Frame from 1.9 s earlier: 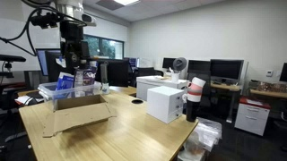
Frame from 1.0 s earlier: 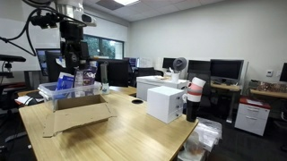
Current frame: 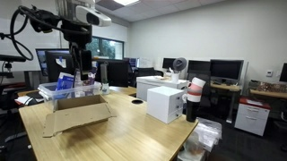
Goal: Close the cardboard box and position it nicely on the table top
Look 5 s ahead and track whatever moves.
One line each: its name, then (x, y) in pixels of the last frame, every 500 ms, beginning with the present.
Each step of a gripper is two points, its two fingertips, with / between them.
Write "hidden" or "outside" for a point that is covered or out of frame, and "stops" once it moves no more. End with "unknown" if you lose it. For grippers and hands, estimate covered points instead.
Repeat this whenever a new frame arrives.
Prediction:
brown cardboard box: (81, 114) (81, 114) (81, 114) (81, 114) (81, 114) (81, 114) (81, 114) (80, 115) (81, 112) (85, 112) (91, 114)
gripper: (84, 80)/(77, 69) (77, 96)/(74, 82) (76, 98)/(73, 83) (68, 122)/(66, 99) (69, 138)/(65, 113) (75, 142)/(72, 118) (78, 144)/(75, 121) (76, 139)/(75, 124) (78, 118)/(78, 115) (84, 103)/(84, 103) (93, 99)/(93, 98)

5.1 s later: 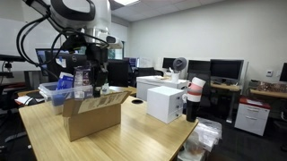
brown cardboard box: (92, 115) (95, 123) (81, 123) (82, 125) stops
gripper: (97, 98)/(96, 98) (105, 96)/(104, 96) (95, 105)/(94, 105) (103, 94)/(102, 95) (102, 102)/(96, 105) (104, 115)/(93, 108) (103, 122)/(92, 106) (98, 131)/(87, 110) (98, 133)/(88, 111) (98, 132)/(90, 106) (118, 144)/(107, 120)

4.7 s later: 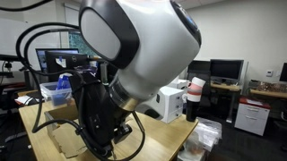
brown cardboard box: (83, 126) (83, 126) (83, 126) (83, 126) (83, 126) (85, 123) (88, 121) (95, 122) (109, 128) (118, 133) (115, 136)
gripper: (107, 137)/(98, 111) (122, 150)/(111, 126) (116, 157)/(108, 132) (108, 149)/(105, 123) (99, 142)/(97, 118) (102, 131)/(97, 119) (107, 119)/(102, 113) (114, 118)/(113, 118) (126, 113)/(125, 113) (134, 106)/(133, 107) (132, 113)/(131, 113)

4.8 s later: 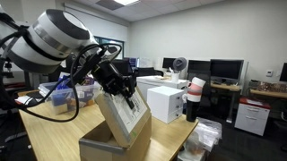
brown cardboard box: (118, 135) (111, 137) (103, 139) (96, 141) (88, 141) (83, 137) (79, 136) (77, 134) stops
gripper: (134, 108)/(132, 109) (127, 122)/(126, 122) (116, 120)/(115, 121) (101, 130)/(97, 132) (92, 134)/(85, 130) (88, 130)/(81, 122) (80, 124)/(73, 112) (77, 124)/(71, 112) (78, 122)/(76, 118) (78, 128)/(77, 127) (78, 127)/(77, 127)

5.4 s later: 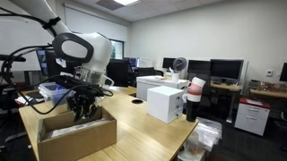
gripper: (77, 123)/(76, 122) (71, 123)/(70, 123) (48, 122)/(47, 121) (37, 118)/(36, 117) (49, 123)/(48, 123) (65, 123)/(64, 123) (76, 114)/(68, 113) (101, 103)/(78, 100) (121, 123)/(98, 115) (120, 132)/(105, 120) (107, 141)/(105, 130)

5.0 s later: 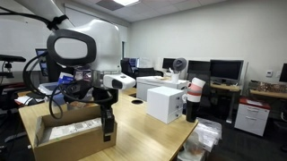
brown cardboard box: (75, 134) (68, 137) (77, 127) (77, 126) (74, 125) (73, 124) (71, 124) stops
gripper: (107, 141)/(105, 130) (92, 136)/(93, 132) (94, 127)/(94, 126) (96, 124)/(96, 122) (96, 119)/(96, 119) (94, 116)/(94, 116) (98, 115)/(93, 113) (105, 105)/(94, 101) (94, 103)/(86, 96) (80, 106)/(78, 105) (82, 111)/(81, 110)

